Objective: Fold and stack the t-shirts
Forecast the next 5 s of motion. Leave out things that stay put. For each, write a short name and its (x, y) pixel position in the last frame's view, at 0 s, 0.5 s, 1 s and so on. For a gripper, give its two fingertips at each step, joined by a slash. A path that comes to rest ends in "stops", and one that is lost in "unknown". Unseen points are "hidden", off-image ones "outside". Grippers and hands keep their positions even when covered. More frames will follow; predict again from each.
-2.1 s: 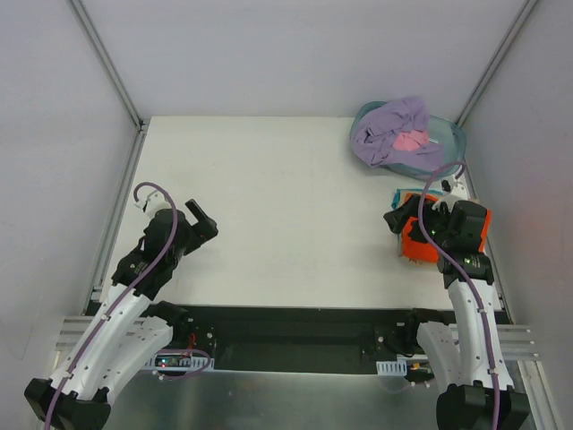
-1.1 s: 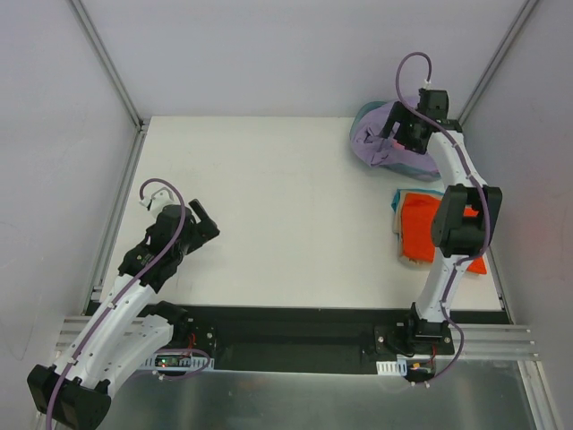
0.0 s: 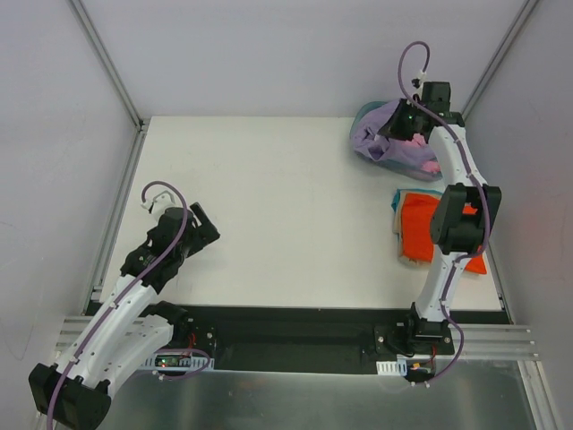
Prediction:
purple t-shirt: (394, 136) (392, 126) (371, 157) (326, 169) (296, 217) (298, 245) stops
robot's left gripper: (185, 243)/(213, 227) (186, 244)/(214, 229) (186, 245)/(214, 229) (186, 246)/(215, 230) (187, 248)/(216, 232) (194, 254)/(222, 239) (191, 283)/(214, 267) (194, 290)/(206, 277) (202, 279)/(203, 278) (199, 264)/(200, 263) (198, 260)/(199, 260)
robot's right gripper: (380, 133)/(380, 133) (395, 72)/(395, 72) (385, 53)/(385, 53) (338, 48)/(338, 48) (342, 107)/(342, 107) (364, 175)/(364, 175) (359, 181)/(388, 180) (347, 208)/(377, 205) (366, 208)/(397, 214) (364, 219)/(385, 225) (361, 220)/(373, 222)

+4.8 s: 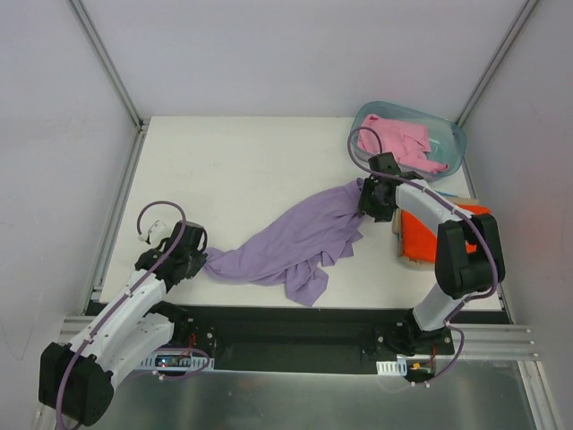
purple t-shirt: (300, 242) (300, 242) (298, 242) (296, 242) (303, 213) (323, 224) (279, 251) (289, 248) (287, 237) (286, 236) (276, 241)
robot's left gripper: (198, 261)/(199, 260) (198, 260)/(199, 259) (199, 259)/(199, 258) (199, 252)/(200, 251) (179, 203)/(179, 202) (119, 170)/(119, 170) (78, 158)/(78, 158) (149, 173)/(174, 152) (171, 208)/(196, 188) (187, 250)/(210, 230) (173, 262)/(190, 236)
robot's right gripper: (361, 216)/(375, 220) (359, 222)/(367, 224) (356, 217)/(356, 217) (353, 199)/(353, 199) (388, 162)/(388, 162) (472, 149)/(472, 149) (486, 136)/(486, 136) (327, 146)/(354, 143) (335, 192)/(363, 191) (324, 230)/(351, 230) (309, 263)/(336, 259)

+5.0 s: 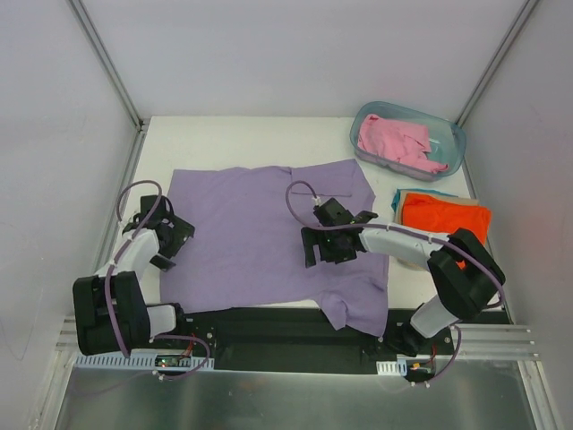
robot's left gripper: (172, 263)/(189, 237) (168, 245)/(186, 218) (186, 254)/(204, 230) (189, 254)/(207, 230) (190, 252)/(208, 228) stops
robot's right gripper: (308, 265)/(335, 261) (317, 197)/(346, 198) (327, 177)/(352, 181) (333, 188)/(347, 190) (339, 188)/(339, 188) (341, 188)/(346, 189) (346, 187)/(355, 188) (341, 189)/(350, 191) (342, 193)/(343, 193) (334, 197)/(334, 197) (319, 213)/(319, 213)

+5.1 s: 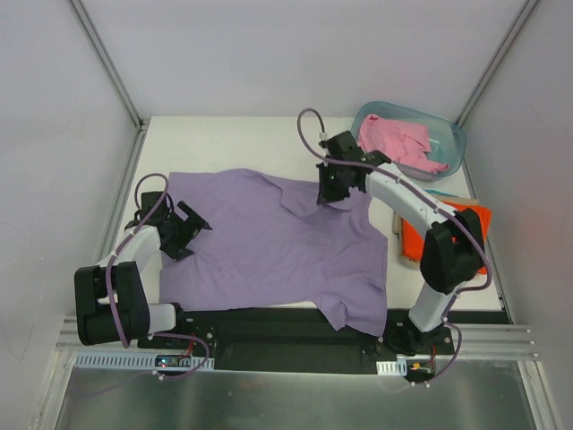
purple t-shirt: (272, 245) (277, 236) (277, 235) (277, 231) (272, 211) (271, 207) stops
robot's left gripper: (192, 251)/(210, 227) (191, 248)/(209, 226) (191, 248)/(210, 226) (193, 233)/(210, 210) (187, 210)/(205, 188) (153, 223)/(174, 197) (162, 274)/(179, 247) (169, 278)/(178, 261) (166, 275)/(172, 261) (161, 268)/(168, 253) (159, 265)/(165, 252)
robot's right gripper: (320, 201)/(320, 201) (330, 141)/(357, 145) (321, 199)/(350, 197) (326, 221)/(353, 220) (315, 186)/(340, 189) (339, 171)/(369, 169) (347, 224)/(373, 229) stops

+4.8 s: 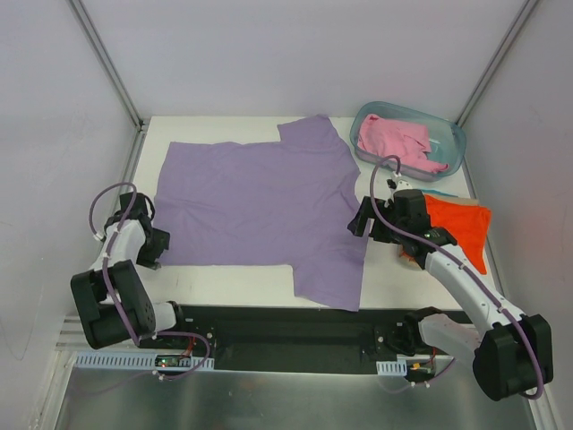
purple t-shirt: (269, 207) (269, 207) (269, 208) (268, 209) (268, 210) (267, 209) (267, 209) (270, 219) (270, 223) (269, 217) (269, 207)
robot's left gripper: (157, 265)/(164, 250) (162, 258)/(163, 255) (166, 259)/(166, 259) (167, 266)/(168, 265) (167, 263)/(167, 262) (168, 264)/(169, 262) (168, 265)/(168, 264) (167, 267)/(168, 267) (162, 269)/(162, 269) (165, 261)/(165, 261) (171, 236)/(171, 235)
robot's right gripper: (349, 226)/(375, 231) (349, 226)/(376, 231) (338, 236)/(365, 237) (316, 276)/(342, 268) (326, 310)/(350, 300) (338, 306)/(347, 303) (341, 309)/(342, 309) (341, 323)/(341, 323) (338, 328)/(339, 328) (338, 274)/(339, 274) (351, 234)/(352, 234)

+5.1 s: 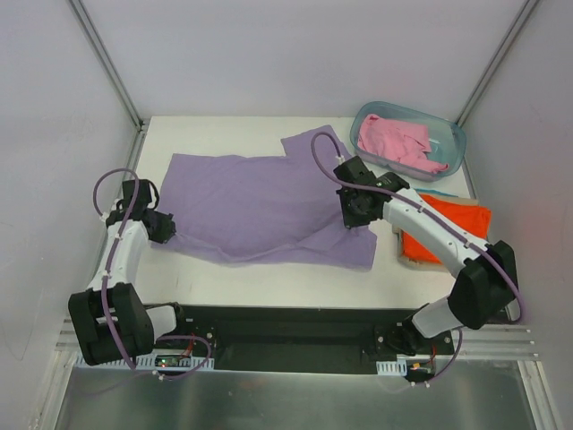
purple t-shirt: (269, 205) (269, 200) (269, 198) (269, 198) (269, 198) (269, 198) (269, 198) (269, 198) (270, 202) (273, 219) (274, 234)
robot's left gripper: (172, 232)/(172, 231) (168, 223)/(168, 222) (165, 224)/(171, 212) (159, 218)/(174, 190) (178, 230)/(198, 207) (181, 233)/(202, 211) (183, 230)/(203, 208) (193, 226)/(212, 204) (190, 231)/(208, 208) (188, 256)/(206, 231) (190, 274)/(205, 247)
robot's right gripper: (352, 224)/(352, 224) (355, 210)/(356, 210) (353, 200)/(357, 199) (339, 206)/(368, 203) (311, 219)/(337, 220) (300, 198)/(325, 203) (307, 191)/(333, 198) (321, 230)/(348, 235) (328, 230)/(356, 233) (332, 260)/(360, 260) (337, 273)/(366, 272)

